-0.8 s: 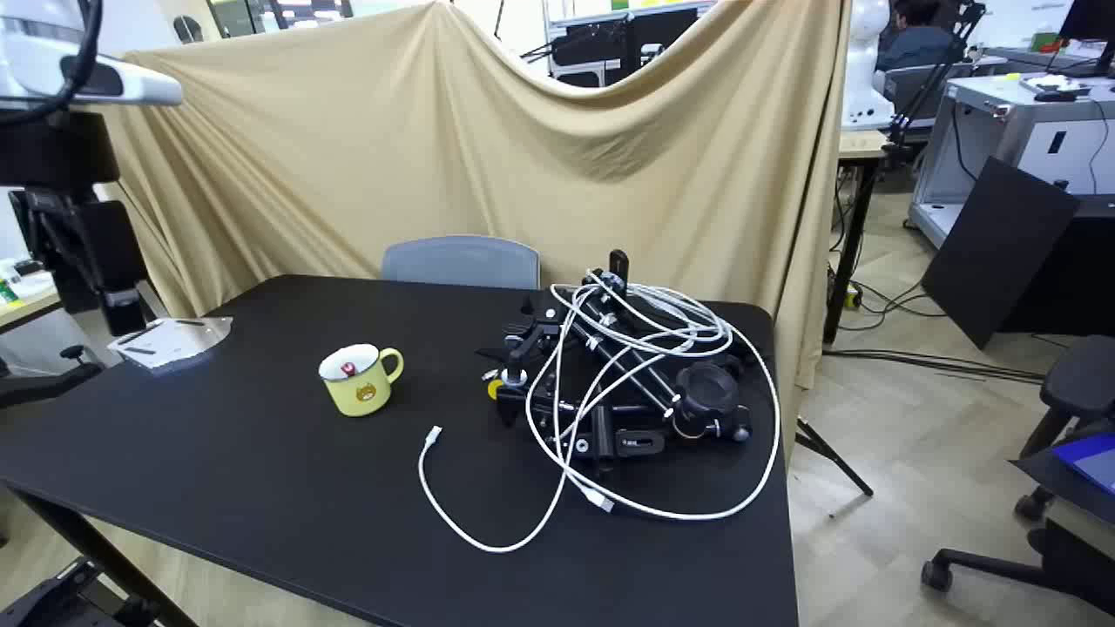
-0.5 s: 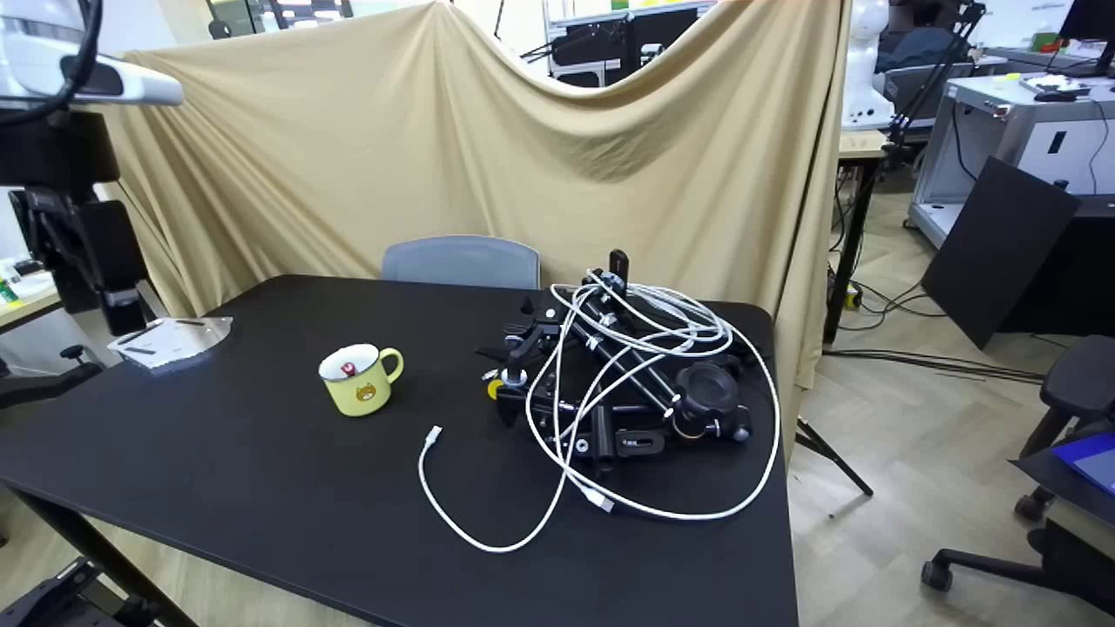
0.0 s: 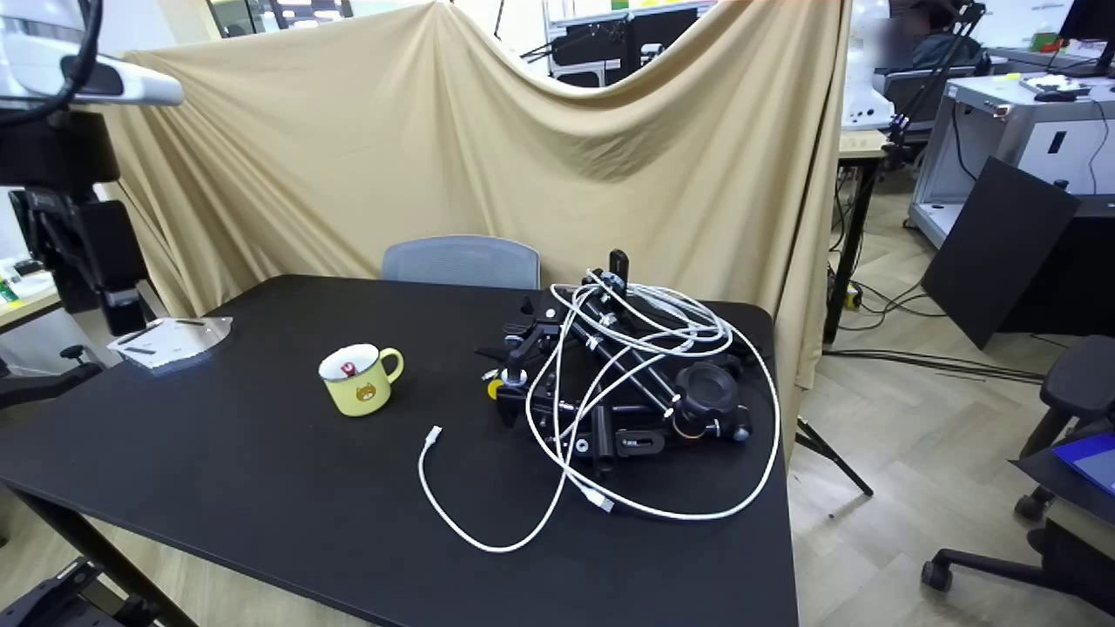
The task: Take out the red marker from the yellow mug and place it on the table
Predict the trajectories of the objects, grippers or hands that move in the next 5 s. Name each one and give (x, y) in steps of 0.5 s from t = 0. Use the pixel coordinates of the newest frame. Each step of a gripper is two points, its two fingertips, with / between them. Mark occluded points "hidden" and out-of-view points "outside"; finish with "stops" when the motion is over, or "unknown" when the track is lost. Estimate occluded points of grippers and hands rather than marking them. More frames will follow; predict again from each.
red marker: (357, 378) (357, 378) (357, 378) (357, 378) (357, 378) (357, 378) (357, 378) (356, 378) (356, 378) (355, 370) (347, 345)
black robot gripper: (129, 331)/(80, 310) (232, 305)/(186, 300) (282, 336)/(232, 330) (326, 369)/(270, 361) (341, 361)/(283, 358) (364, 344)/(307, 346) (357, 357)/(305, 356) (352, 365)/(319, 365) (348, 366)/(336, 369) (344, 358)/(334, 361) (337, 333)/(326, 337)

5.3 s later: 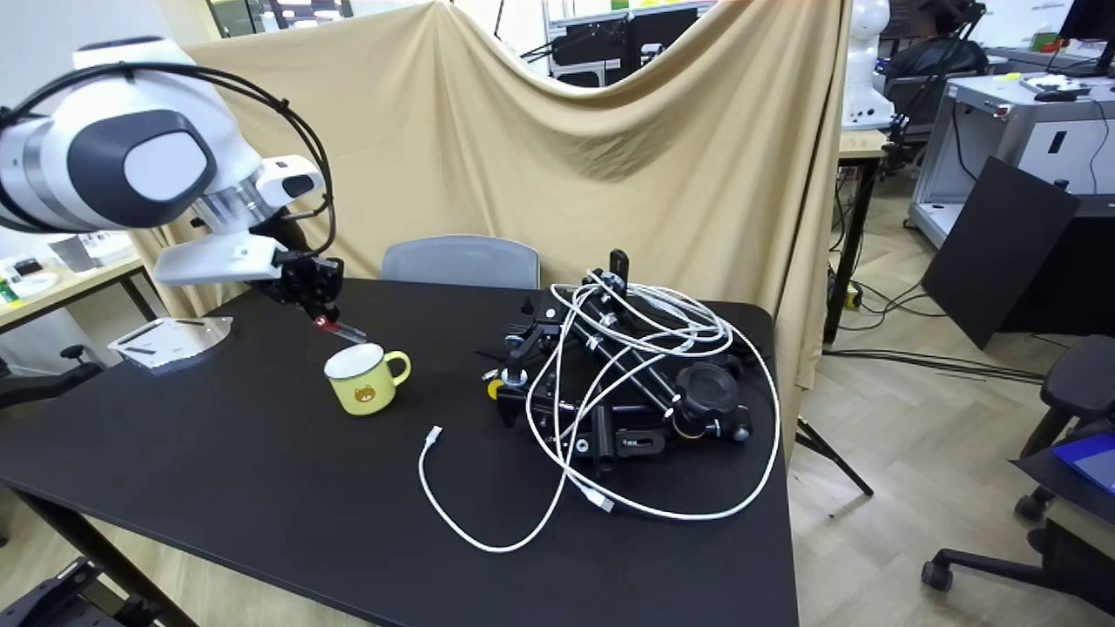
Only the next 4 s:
red marker: (342, 329) (362, 337) (382, 345) (401, 354) (407, 388) (409, 409) (409, 417) (409, 422) (409, 427)
black robot gripper: (333, 317)/(321, 320) (351, 327)/(339, 331) (368, 337)/(357, 342) (386, 349)/(375, 354) (394, 384)/(384, 389) (400, 408)/(389, 413) (402, 420)/(390, 425) (408, 420)/(376, 426) (415, 418)/(360, 425)

